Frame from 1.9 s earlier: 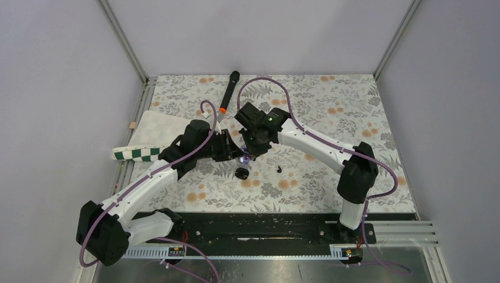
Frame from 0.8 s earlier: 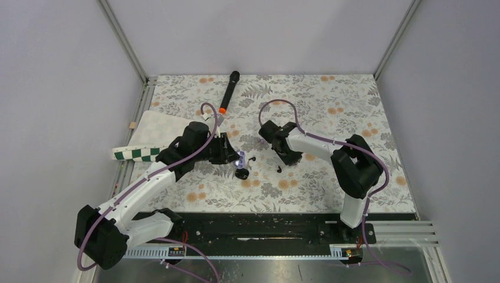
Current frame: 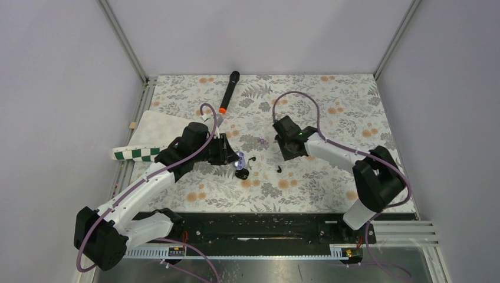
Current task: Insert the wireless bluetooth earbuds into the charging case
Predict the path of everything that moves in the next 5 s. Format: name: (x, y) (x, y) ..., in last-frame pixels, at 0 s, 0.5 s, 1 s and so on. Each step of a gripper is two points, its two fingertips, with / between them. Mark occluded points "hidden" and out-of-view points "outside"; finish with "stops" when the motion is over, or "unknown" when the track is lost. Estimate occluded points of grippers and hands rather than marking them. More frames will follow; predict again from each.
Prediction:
purple earbud: hidden hidden hidden (291, 155) (291, 156) (290, 156) (284, 147) (280, 141) hidden hidden (292, 164)
robot's left gripper: (234, 158)/(238, 158) (234, 158)/(238, 158) (234, 158)/(238, 158) (234, 158)/(238, 158) (234, 158)/(238, 158) (235, 158)/(239, 158) (237, 158)/(241, 157) (242, 152)/(246, 151) stops
robot's right gripper: (287, 156)/(292, 155) (291, 155)/(295, 155) (292, 156)/(296, 156) (292, 152)/(296, 151) (292, 155)/(296, 154) (293, 156)/(293, 156) (291, 145)/(291, 145) (288, 140)/(288, 140) (297, 164)/(297, 164) (293, 162)/(294, 162) (287, 161)/(298, 162)

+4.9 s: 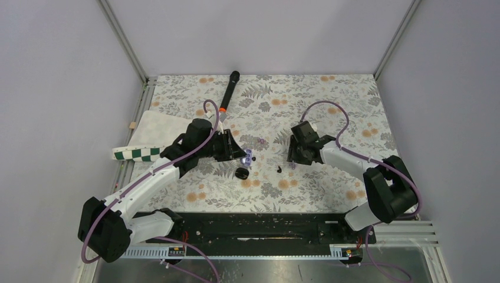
purple earbud: (292, 164) (287, 165) (281, 166) hidden hidden hidden hidden hidden hidden hidden (278, 165)
robot's right gripper: (289, 160)/(298, 162) (280, 167)/(291, 169) (279, 164)/(288, 165) (281, 167)/(291, 167) (289, 166)/(300, 166) (285, 165)/(295, 164) (286, 169)/(294, 167) (284, 166)/(292, 164) (286, 165)/(292, 164) (282, 160)/(288, 159) (279, 161)/(286, 160)

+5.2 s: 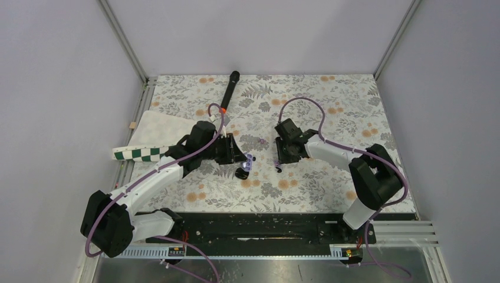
purple charging case: (247, 163) (247, 163) (247, 163) (247, 163) (247, 163) (247, 163) (247, 163) (247, 163) (248, 163) (252, 162) (258, 159)
robot's left gripper: (242, 159)/(246, 159) (242, 159)/(246, 159) (242, 159)/(246, 158) (242, 159)/(246, 159) (242, 159)/(246, 159) (242, 159)/(246, 158) (242, 159)/(246, 158) (242, 159)/(246, 158) (242, 159)/(246, 159) (248, 158)/(251, 158) (254, 155)/(258, 154)
robot's right gripper: (280, 163)/(286, 162) (279, 162)/(284, 161) (277, 164)/(281, 163) (280, 163)/(284, 162) (280, 164)/(284, 165) (279, 161)/(282, 161) (279, 160)/(282, 161) (279, 160)/(279, 160) (283, 156)/(283, 156) (281, 149)/(281, 149) (274, 148)/(274, 148)

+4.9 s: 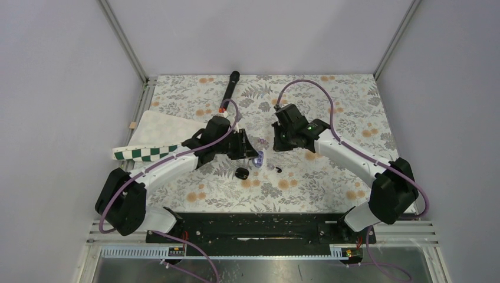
purple charging case: (258, 159) (255, 156) (244, 159) (243, 159) (243, 159) (243, 159) (246, 164) (249, 167) stops
purple earbud: (271, 167) (270, 170) (270, 170) (270, 170) (270, 170) (270, 168) (265, 159) (259, 161) (255, 163) stops
robot's left gripper: (254, 155)/(257, 155) (251, 152)/(255, 151) (239, 156)/(242, 155) (238, 155)/(241, 154) (237, 155)/(241, 154) (237, 156)/(241, 155) (241, 161)/(245, 160) (246, 162)/(249, 161) stops
robot's right gripper: (275, 148)/(275, 148) (273, 151)/(274, 151) (272, 169)/(275, 168) (270, 169)/(275, 168) (271, 169)/(275, 169) (273, 170)/(275, 169) (267, 157)/(269, 156) (261, 161)/(263, 160) (258, 162)/(260, 162) stops

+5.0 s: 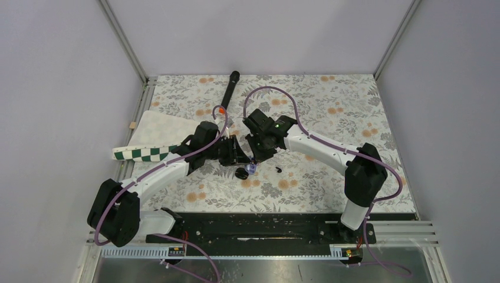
purple charging case: (251, 167) (251, 167) (251, 167) (251, 166) (253, 163) (256, 159) (255, 159) (255, 159) (255, 159) (253, 158) (249, 155)
robot's right gripper: (257, 162)/(259, 161) (256, 162)/(261, 160) (256, 162)/(261, 160) (257, 160)/(262, 158) (264, 156)/(274, 154) (265, 160)/(272, 164) (259, 152)/(263, 157) (259, 152)/(262, 157) (260, 155)/(262, 157) (258, 152)/(260, 154) (261, 154)/(264, 155)

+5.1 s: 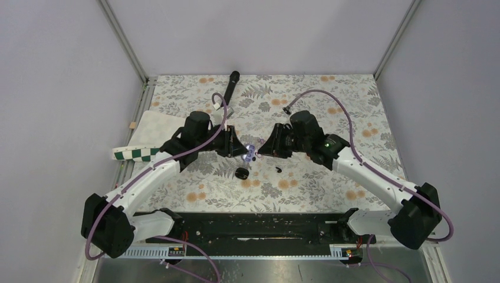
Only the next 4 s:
purple charging case: (248, 154) (245, 155) (245, 155) (245, 155) (245, 157) (246, 159) (247, 160) (247, 165) (245, 167)
purple earbud: (257, 154) (256, 155) (251, 156) (249, 155) (248, 155) (250, 157) (249, 158) (265, 181) (269, 188)
robot's left gripper: (244, 149)/(247, 151) (241, 150)/(245, 152) (240, 151)/(244, 152) (241, 151)/(244, 152) (242, 152)/(245, 153) (242, 152)/(246, 154) (243, 154)/(246, 155) (244, 158)/(248, 159) (241, 164)/(245, 164)
robot's right gripper: (259, 151)/(263, 152) (258, 153)/(262, 153) (253, 153)/(256, 153) (250, 150)/(254, 151) (249, 151)/(253, 151) (248, 151)/(253, 151) (248, 152)/(254, 152) (252, 151)/(262, 152) (271, 180)/(281, 176)

